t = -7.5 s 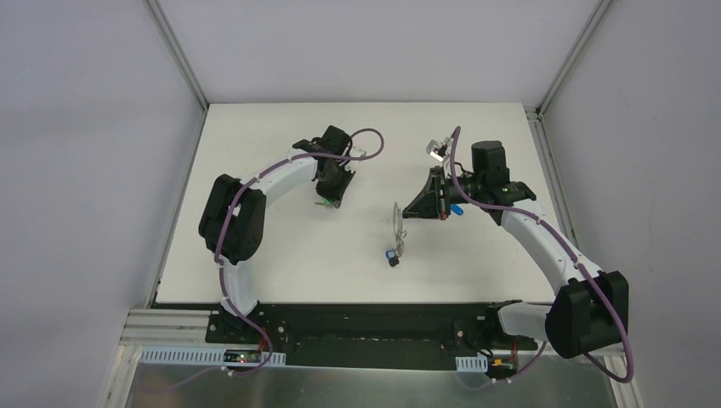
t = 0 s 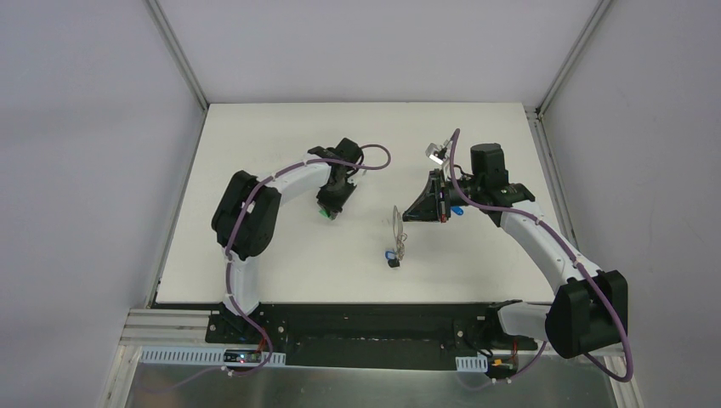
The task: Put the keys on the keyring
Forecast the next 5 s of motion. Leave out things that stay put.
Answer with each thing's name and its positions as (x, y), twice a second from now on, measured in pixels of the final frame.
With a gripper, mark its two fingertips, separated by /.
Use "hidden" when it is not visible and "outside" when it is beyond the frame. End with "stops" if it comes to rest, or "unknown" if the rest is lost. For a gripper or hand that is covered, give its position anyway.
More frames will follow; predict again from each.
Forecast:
key with green tag: (326, 213) (326, 213) (326, 213) (326, 213) (326, 213) (332, 211) (348, 210) (354, 204) (340, 213) (336, 218) (336, 219)
left gripper: (329, 218)/(333, 220) (329, 218)/(333, 220) (329, 218)/(333, 220) (329, 219)/(333, 220) (329, 220)/(333, 221) (333, 214)/(338, 215) (345, 213)/(349, 213) (349, 207)/(353, 207) (340, 215)/(344, 216) (338, 224)/(342, 224) (338, 226)/(342, 226)

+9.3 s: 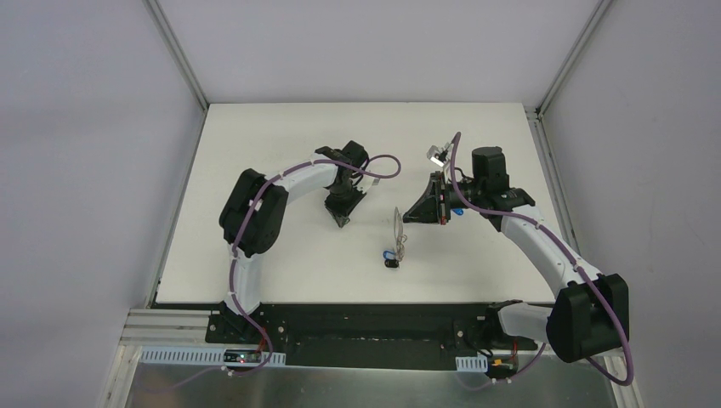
large metal keyring with tags: (398, 237) (398, 237) (391, 240) (376, 236) (373, 248) (372, 240) (372, 238) (373, 240) (373, 243) (371, 242) (370, 237)
key with green tag: (344, 219) (352, 217) (359, 211) (360, 218) hidden hidden (367, 221) stops
left gripper: (339, 227)/(342, 228) (345, 215)/(348, 215) (356, 208)/(359, 207) (358, 215)/(361, 213) (363, 217)/(366, 214) stops
right gripper: (402, 218)/(402, 221) (402, 218)/(402, 221) (394, 220)/(394, 224) (380, 214)/(381, 219) (376, 220)/(377, 223) (374, 223)/(375, 226) (372, 221)/(373, 225) (372, 221)/(373, 224) (371, 222)/(372, 225) (370, 218)/(371, 221) (368, 211)/(369, 215)

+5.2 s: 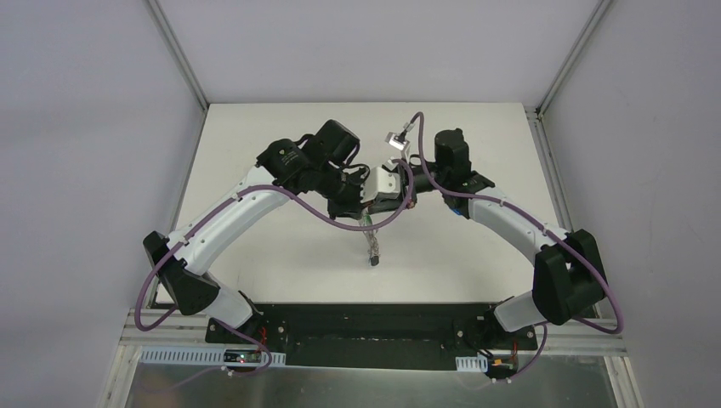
large metal keyring with tags: (370, 236) (370, 227) (373, 220) (374, 221) (375, 221) (376, 220) (377, 218) (377, 217) (376, 217) (371, 221) (374, 224)
key with green tag: (366, 219) hidden hidden (373, 205) (374, 206) (375, 206) (374, 205) (375, 204) (374, 203) (368, 209) (372, 212)
left gripper: (362, 219)/(365, 216) (363, 213)/(366, 211) (361, 201)/(364, 199) (368, 201)/(372, 198) (372, 201)/(376, 198) (373, 199)/(376, 197) (373, 198)/(375, 196) (374, 198)/(376, 195) (372, 198)/(375, 195) (366, 204)/(370, 202) (370, 207)/(374, 205)
right gripper: (367, 208)/(368, 212) (369, 198)/(371, 202) (374, 196)/(375, 201) (376, 195)/(376, 199) (376, 193)/(377, 198) (376, 192)/(377, 197) (377, 191)/(377, 196) (377, 191)/(377, 195) (378, 190)/(379, 195) (383, 188)/(384, 199) (382, 192)/(383, 202)

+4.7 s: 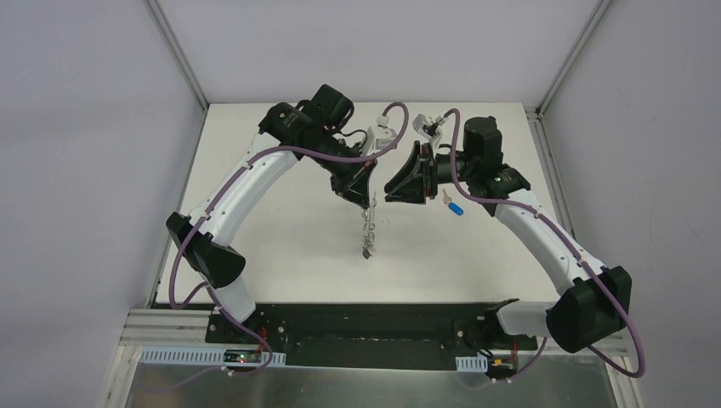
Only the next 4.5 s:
large metal keyring with tags: (370, 224) (378, 224) (377, 224) (378, 222) (376, 212) (381, 205) (381, 206) (381, 214) (378, 217) (375, 220)
key with green tag: (367, 213) (376, 212) (375, 212) (375, 211) (373, 199) (375, 195) (376, 194) (373, 197) (368, 202) (364, 207)
left gripper: (366, 208)/(370, 206) (374, 206)/(377, 204) (373, 207)/(376, 205) (373, 206)/(376, 204) (375, 191)/(378, 189) (379, 186)/(382, 183) (380, 185)/(382, 182) (378, 188)/(381, 185) (375, 194)/(378, 192) (373, 201)/(376, 198)
right gripper: (384, 188)/(385, 200) (380, 195)/(381, 204) (379, 197)/(380, 202) (377, 198)/(377, 202) (380, 178)/(381, 182) (381, 173)/(382, 178) (383, 173)/(383, 177) (382, 177)/(382, 182) (380, 186)/(380, 191) (378, 195)/(378, 200)

